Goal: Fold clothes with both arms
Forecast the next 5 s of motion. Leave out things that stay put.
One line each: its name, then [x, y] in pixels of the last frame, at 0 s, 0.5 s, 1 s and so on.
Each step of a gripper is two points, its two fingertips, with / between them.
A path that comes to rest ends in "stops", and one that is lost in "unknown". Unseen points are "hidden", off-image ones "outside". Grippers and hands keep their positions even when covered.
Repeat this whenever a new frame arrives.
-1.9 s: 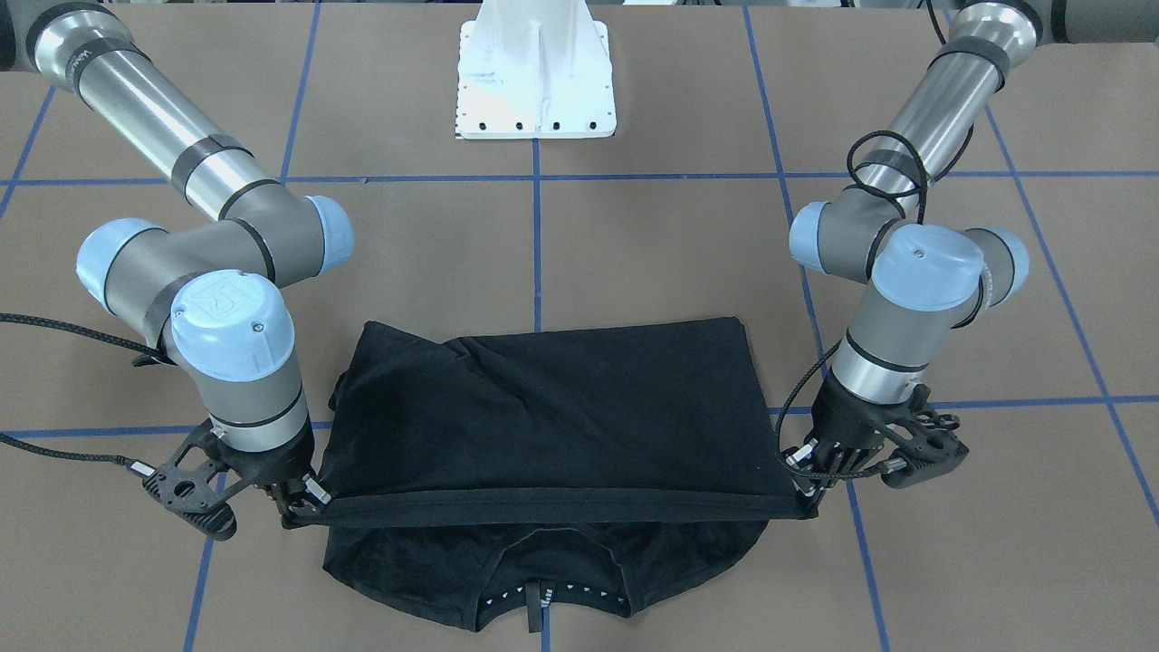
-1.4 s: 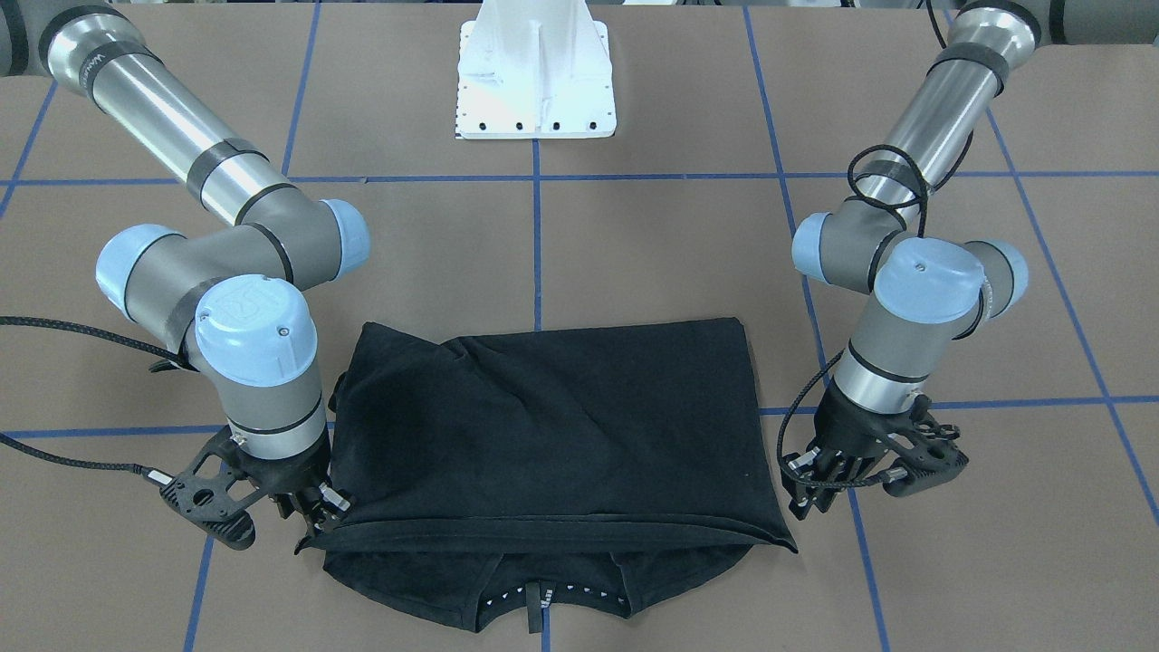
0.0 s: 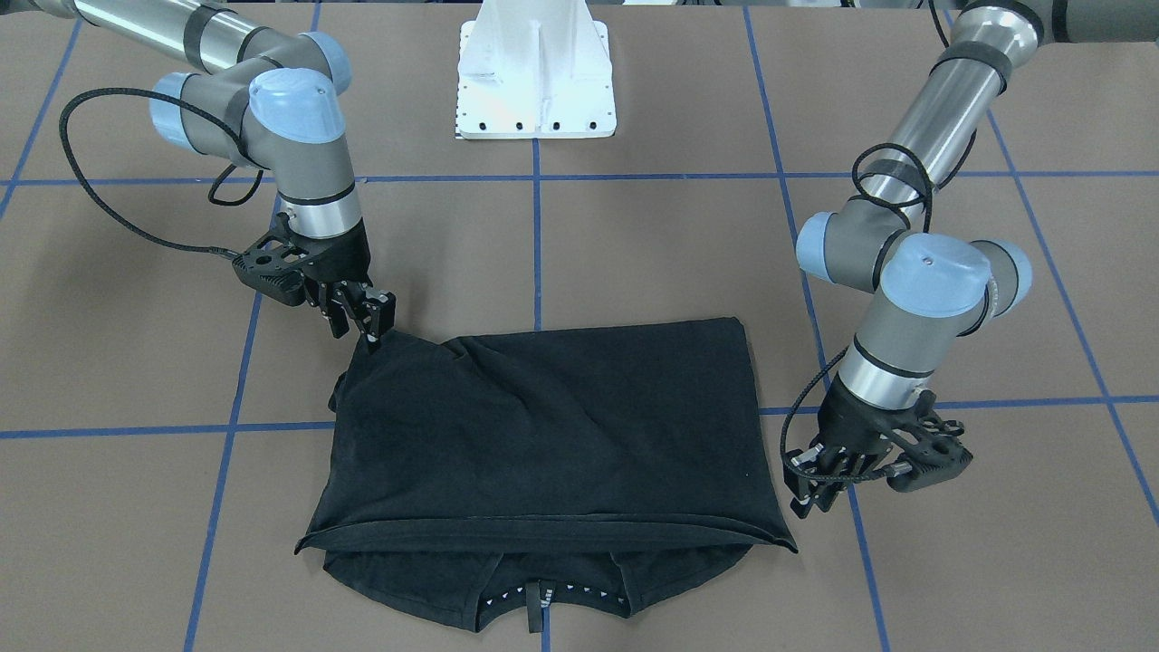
black T-shirt: [547, 464] [547, 464] [547, 464] [547, 464] [547, 464] [547, 464] [547, 464] [541, 459] [526, 447] [511, 435] [493, 404]
robot's right gripper: [373, 352]/[343, 337] [377, 342]/[347, 327] [377, 337]/[354, 325] [373, 331]/[365, 327] [370, 326]/[370, 326] [356, 312]/[356, 312] [362, 333]/[351, 328] [376, 353]/[351, 342] [362, 350]/[360, 349] [334, 324]/[334, 324] [334, 245]/[333, 245]

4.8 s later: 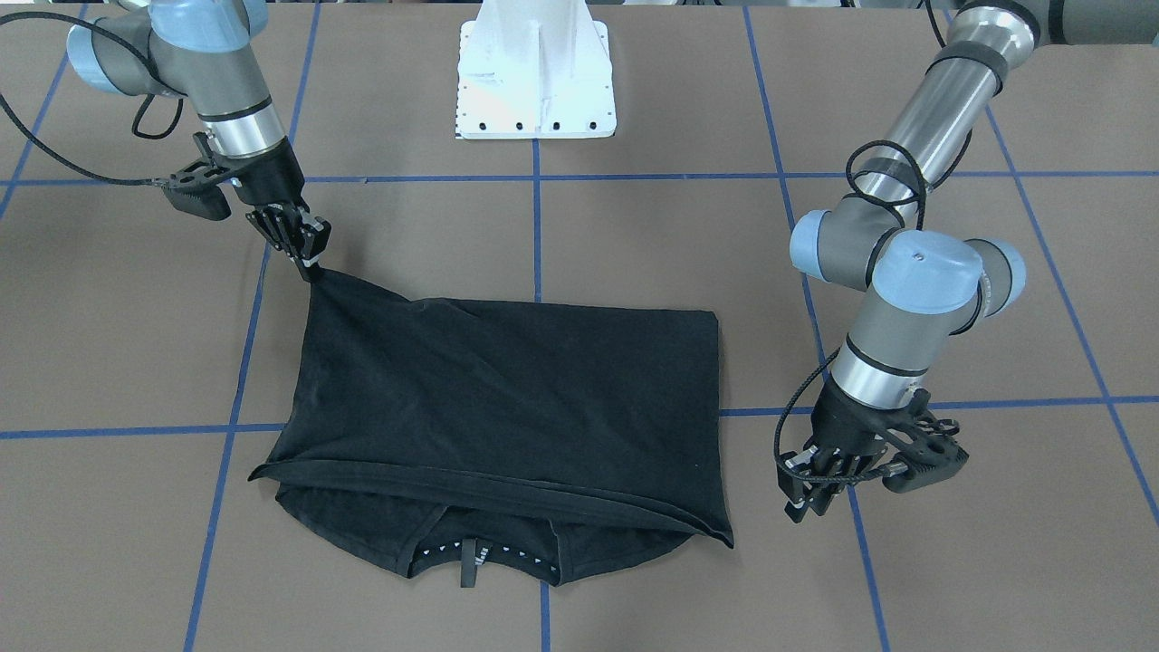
black T-shirt: [502, 427] [481, 368] [462, 313] [460, 308] [460, 306] [460, 306] [460, 306] [460, 306] [462, 307] [496, 316] [527, 332]
robot's left gripper: [814, 511]/[792, 518] [809, 508]/[787, 515] [769, 474]/[748, 478] [723, 406]/[702, 408] [705, 327]/[684, 331] [685, 293]/[662, 300] [681, 280]/[657, 289] [679, 281]/[655, 290] [675, 285]/[656, 291] [679, 301]/[679, 302] [726, 373]/[726, 374]
robot's right gripper: [316, 282]/[316, 282] [364, 190]/[364, 190] [375, 114]/[374, 114] [372, 90]/[358, 84] [371, 108]/[330, 88] [365, 124]/[324, 104] [369, 132]/[326, 111] stops

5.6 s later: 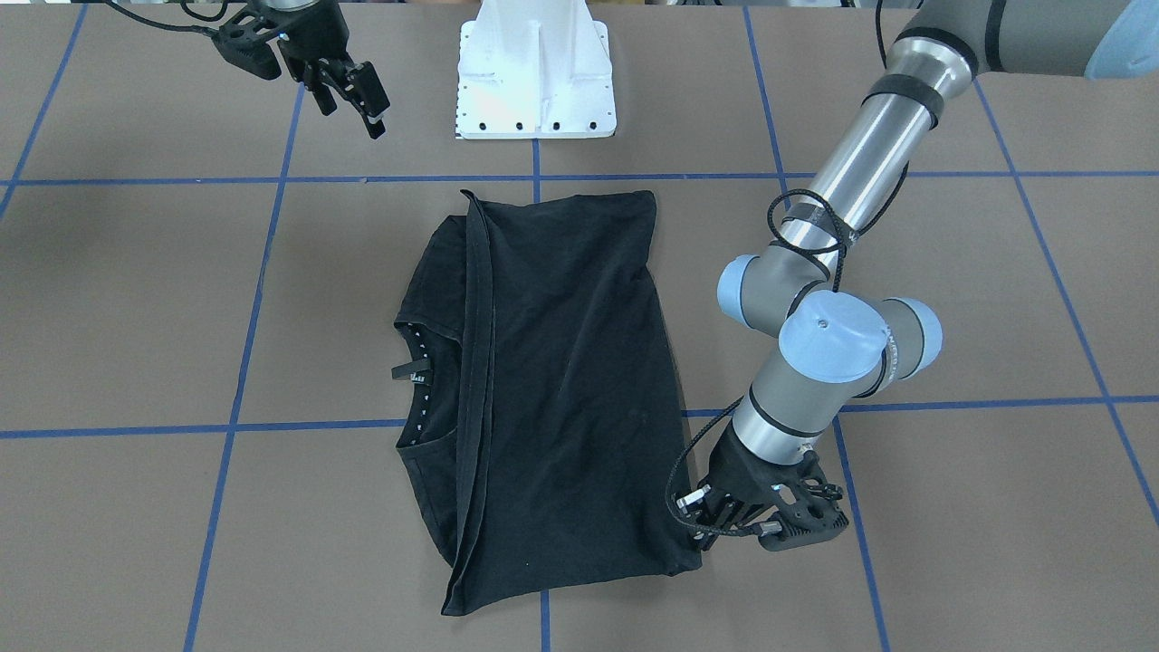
black T-shirt: [549, 402] [549, 402] [550, 402] [551, 402] [551, 402] [551, 402] [551, 402] [550, 401] [546, 393] [542, 385] [540, 380]
robot's left gripper: [699, 545]/[694, 546] [726, 531]/[671, 538] [791, 453]/[734, 453] [800, 439]/[745, 438] stops
robot's right gripper: [380, 137]/[336, 116] [445, 172]/[400, 153] [487, 189]/[435, 175] [504, 203]/[458, 192] [500, 196]/[461, 203] [488, 205]/[458, 213] [473, 212]/[472, 213] [453, 199]/[452, 199] [447, 190]/[445, 190] [460, 201]/[424, 199] [473, 213]/[429, 196]

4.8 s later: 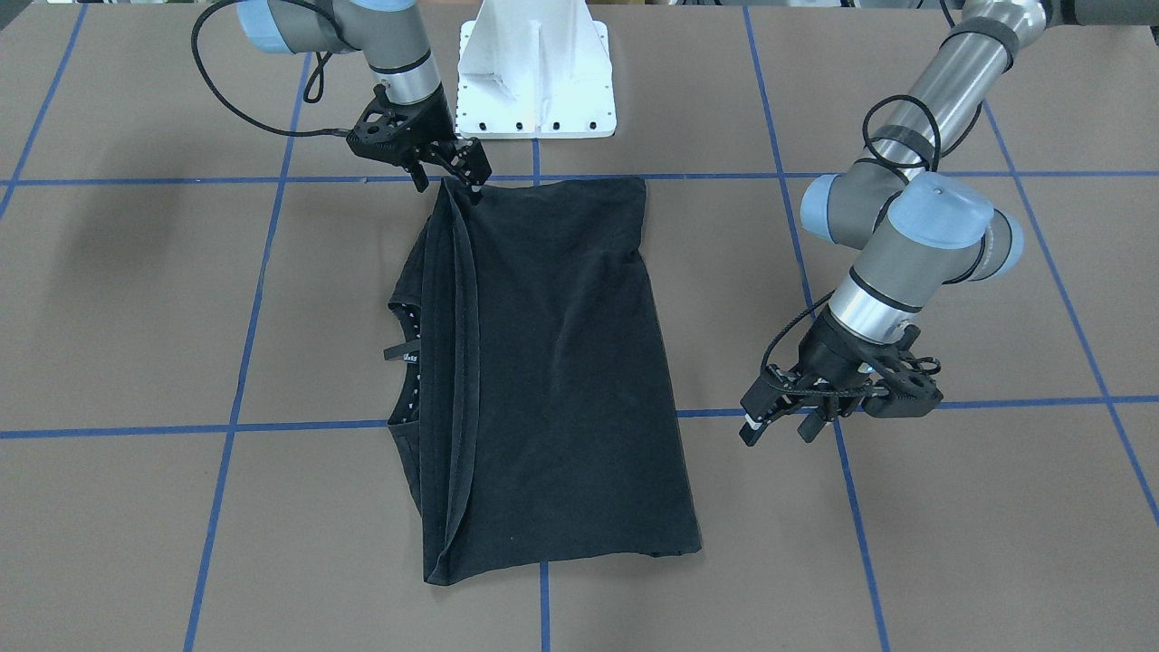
robot's left gripper: [800, 439]/[747, 442] [800, 439]/[747, 442] [800, 439]/[746, 441] [800, 439]/[746, 441] [801, 439]/[748, 441] [777, 408]/[729, 412] [694, 256]/[660, 256] [659, 211]/[627, 213] [649, 197]/[618, 200] [640, 193]/[615, 196] [627, 190]/[622, 190]
robot's right gripper: [476, 204]/[427, 192] [471, 221]/[431, 203] [469, 225]/[432, 207] [462, 227]/[440, 216] [457, 225]/[455, 224] [462, 214]/[459, 213] stops

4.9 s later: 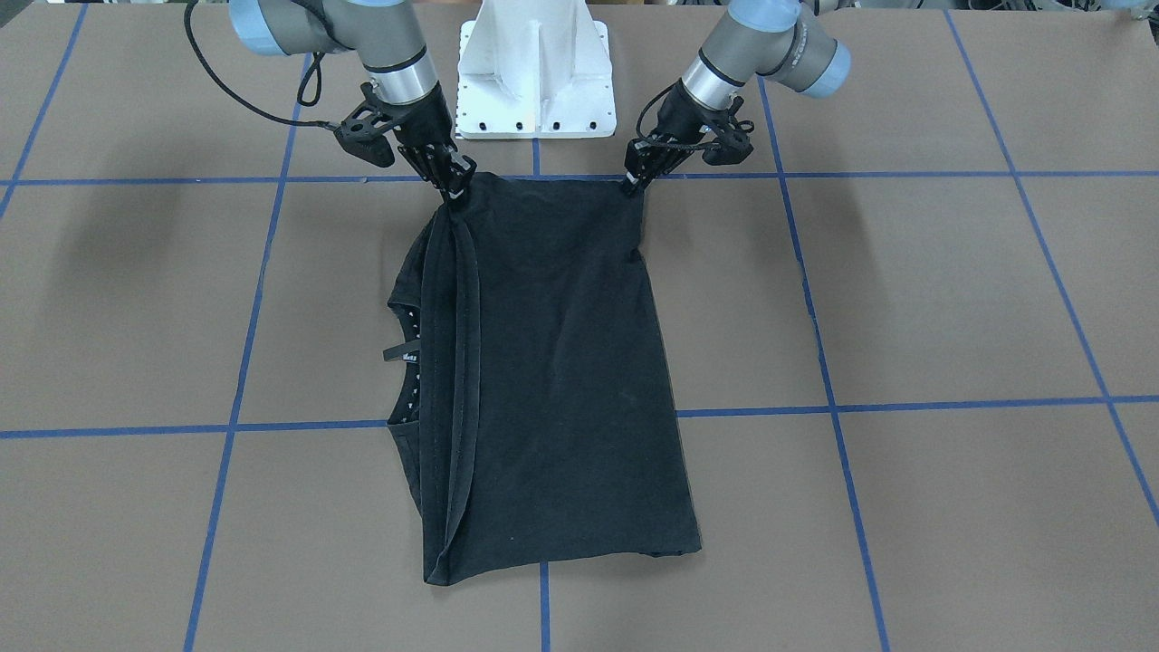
black T-shirt: [540, 379] [539, 352] [538, 326] [544, 334] [553, 370] [555, 398] [555, 418] stops
robot's left gripper: [630, 193]/[621, 193] [615, 144]/[614, 144] [603, 104]/[602, 104] [633, 156]/[632, 156] [664, 267]/[663, 268] [704, 381]/[702, 383] [791, 467]/[758, 487] [799, 466]/[760, 489] [808, 459]/[767, 477] [858, 466]/[816, 483] [869, 464]/[828, 482]
robot's right gripper: [458, 210]/[456, 209] [456, 197]/[454, 196] [446, 153]/[444, 152] [450, 182]/[448, 181] [472, 287]/[470, 285] [490, 428]/[487, 424] [535, 550]/[496, 519] [557, 556]/[492, 510] [595, 460]/[536, 427] [575, 369]/[561, 364] [578, 395]/[578, 395]

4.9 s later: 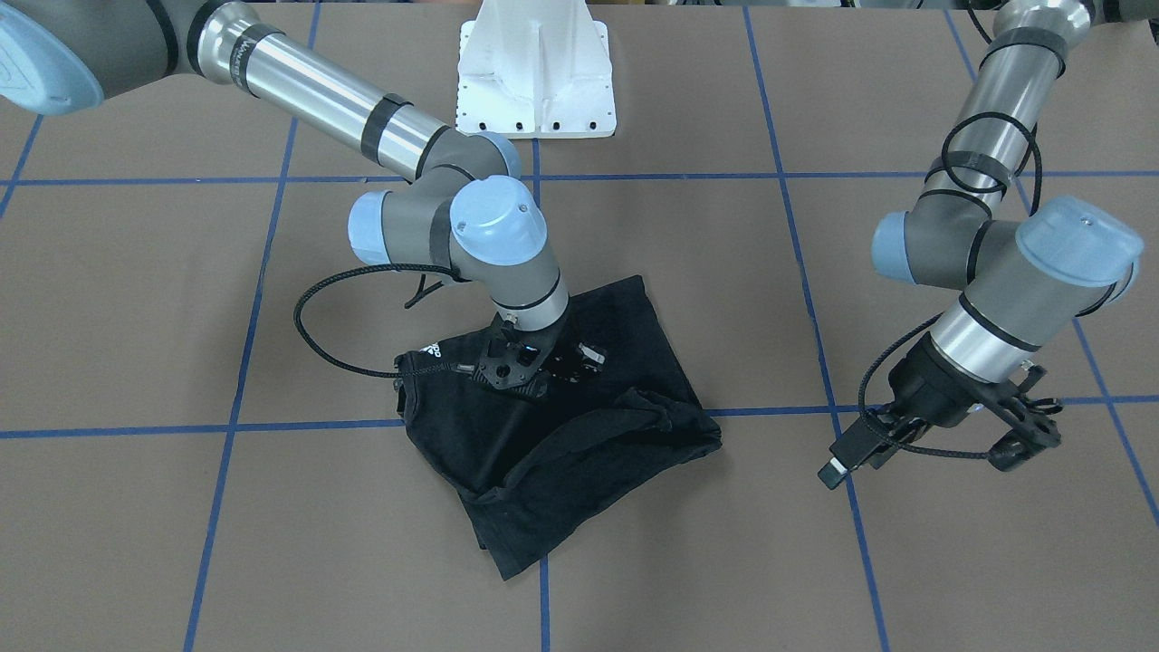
robot's left gripper: [868, 465]/[827, 482] [874, 459]/[834, 477] [879, 456]/[840, 474] [882, 455]/[843, 473] [883, 455]/[844, 472] [935, 462]/[887, 470] [1099, 444]/[1036, 439] outside outside outside outside
robot's right gripper: [572, 387]/[572, 387] [595, 446]/[595, 446] [602, 480]/[602, 480] [604, 486]/[604, 486] [590, 527]/[590, 527] [452, 566]/[452, 566] [155, 488]/[153, 488] outside outside outside outside

